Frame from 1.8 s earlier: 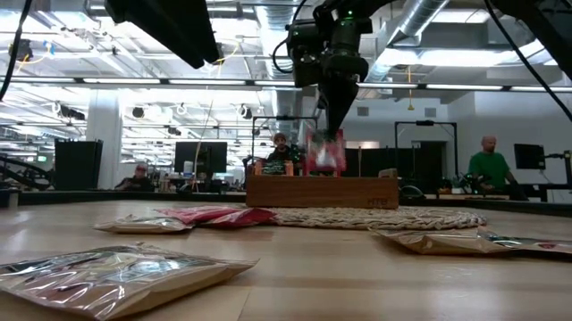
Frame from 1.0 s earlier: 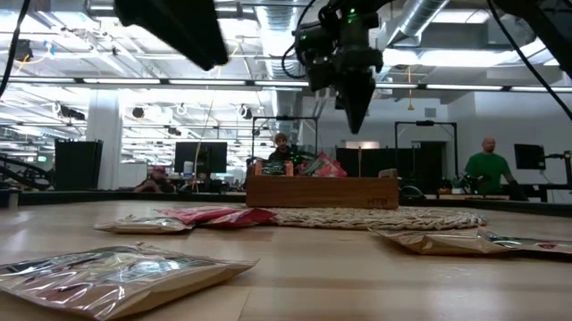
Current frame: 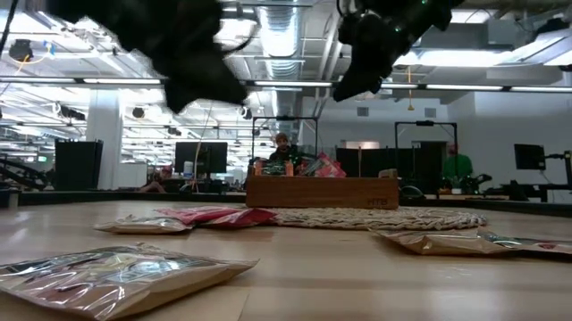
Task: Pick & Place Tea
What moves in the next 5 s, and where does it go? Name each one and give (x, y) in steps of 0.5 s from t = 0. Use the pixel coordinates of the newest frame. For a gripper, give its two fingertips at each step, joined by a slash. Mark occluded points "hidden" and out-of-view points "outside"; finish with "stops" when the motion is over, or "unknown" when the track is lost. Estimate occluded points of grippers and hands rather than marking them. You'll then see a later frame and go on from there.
robot's left gripper: (246, 105)/(249, 96) (204, 68)/(204, 62) (201, 69)/(201, 64) (201, 69)/(201, 64) (200, 70)/(200, 65) (200, 70)/(200, 65) (200, 70)/(200, 65) (200, 70)/(200, 65) (196, 73)/(194, 66) (193, 162)/(197, 155) (185, 185)/(192, 180)
robot's right gripper: (334, 97)/(334, 100) (315, 137)/(317, 139) (320, 147)/(321, 148) (329, 151)/(331, 153) (325, 157)/(327, 159) (330, 162)/(332, 163) (328, 160)/(330, 162) (327, 159)/(329, 161) (306, 117)/(306, 122) (334, 138)/(333, 142) (363, 140)/(359, 144)

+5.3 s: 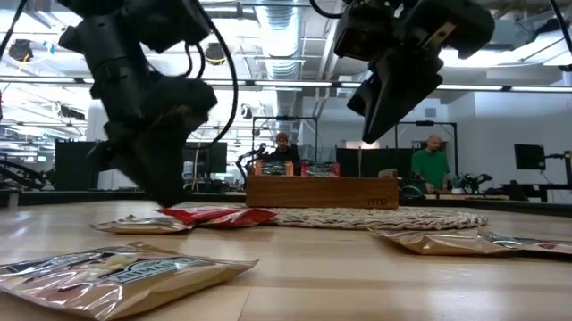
red tea packet: (201, 215) (214, 214) (217, 214) (217, 214) (253, 213) (256, 213) (256, 215) (214, 215) (210, 210) (219, 166) (248, 80)
red tea packet: (238, 218) (245, 218) (245, 218) (245, 218) (278, 216) (282, 216) (283, 218) (238, 214) (217, 212) (203, 218) (203, 218)
tan tea packet: (143, 225) (143, 225) (143, 225) (143, 225) (174, 226) (178, 224) (173, 224) (141, 220) (130, 218) (111, 220) (111, 220)
round woven mat: (365, 218) (365, 218) (365, 218) (365, 218) (365, 218) (365, 218) (365, 218) (349, 216) stops
robot's left gripper: (171, 208)/(179, 205) (188, 218)/(197, 212) (200, 212)/(200, 212) (208, 192)/(217, 185) (202, 246)/(222, 240) (207, 243)/(207, 243) (205, 243)/(216, 241) (161, 238)/(175, 243) (166, 236)/(166, 236) (216, 168)/(216, 168) (242, 77)/(243, 77)
robot's right gripper: (373, 136)/(367, 141) (377, 134)/(371, 139) (373, 134)/(367, 139) (384, 137)/(378, 142) (388, 136)/(381, 141) (388, 136)/(381, 141) (388, 136)/(381, 141) (388, 136)/(381, 141) (387, 135)/(380, 140) (375, 127)/(368, 132) (304, 71)/(302, 79)

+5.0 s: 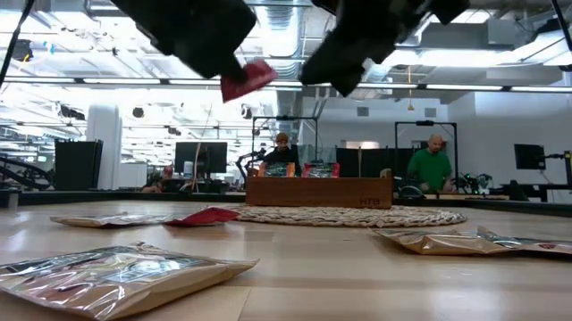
red tea packet: (248, 80) (254, 72) (232, 12) hidden hidden hidden hidden hidden hidden hidden hidden
robot's left gripper: (242, 77)/(243, 77) (247, 63)/(247, 63) (229, 32)/(229, 32) outside outside outside outside outside outside outside outside
robot's right gripper: (304, 71)/(302, 79) (281, 69)/(281, 76) (286, 55)/(286, 62) outside outside outside outside outside outside outside outside

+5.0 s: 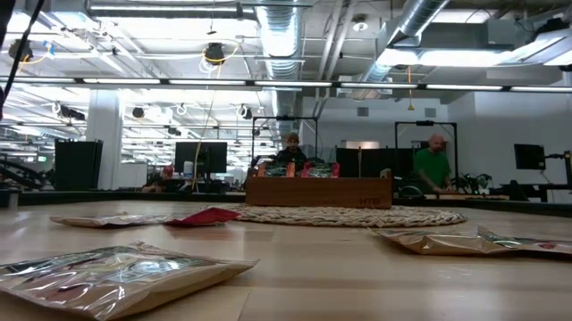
red tea packet: hidden hidden hidden hidden (320, 1) (316, 2) hidden hidden hidden (347, 3) (379, 2)
robot's left gripper: outside outside outside outside outside outside outside outside outside outside (333, 41)/(328, 13)
robot's right gripper: outside outside outside (390, 1)/(390, 1) (368, 16)/(365, 14) outside outside outside outside outside outside

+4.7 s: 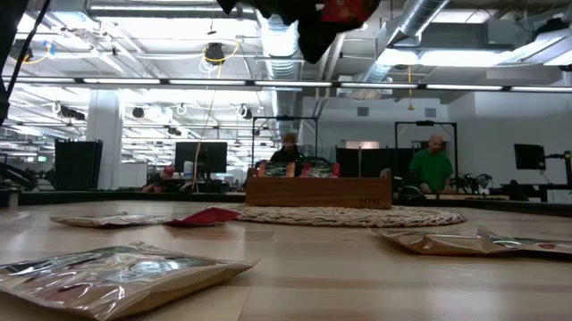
red tea packet: (347, 3) (396, 1) (419, 1) (412, 7) (395, 5) (391, 4) (386, 2) hidden hidden hidden hidden
robot's left gripper: (361, 23)/(357, 0) (335, 24)/outside outside outside outside (370, 21)/(375, 14) (376, 4)/(376, 3) outside outside outside outside

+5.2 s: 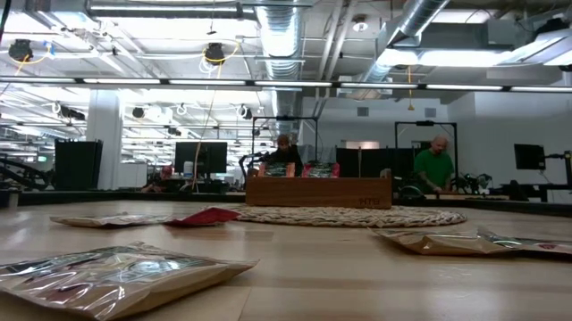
red tea packet: hidden hidden (322, 0) (319, 60) (314, 134) (315, 159) (317, 163) (320, 167) (317, 179) stops
robot's left gripper: outside outside outside outside outside outside outside outside outside (191, 16)/(189, 2) (171, 85)/(172, 78)
robot's right gripper: outside outside outside (328, 34)/(328, 34) (318, 122)/(318, 122) (319, 141)/(319, 141) (324, 147)/(324, 147) (326, 149)/(326, 149) (322, 141)/(324, 143) (323, 63)/(319, 70) (312, 63)/(305, 70)

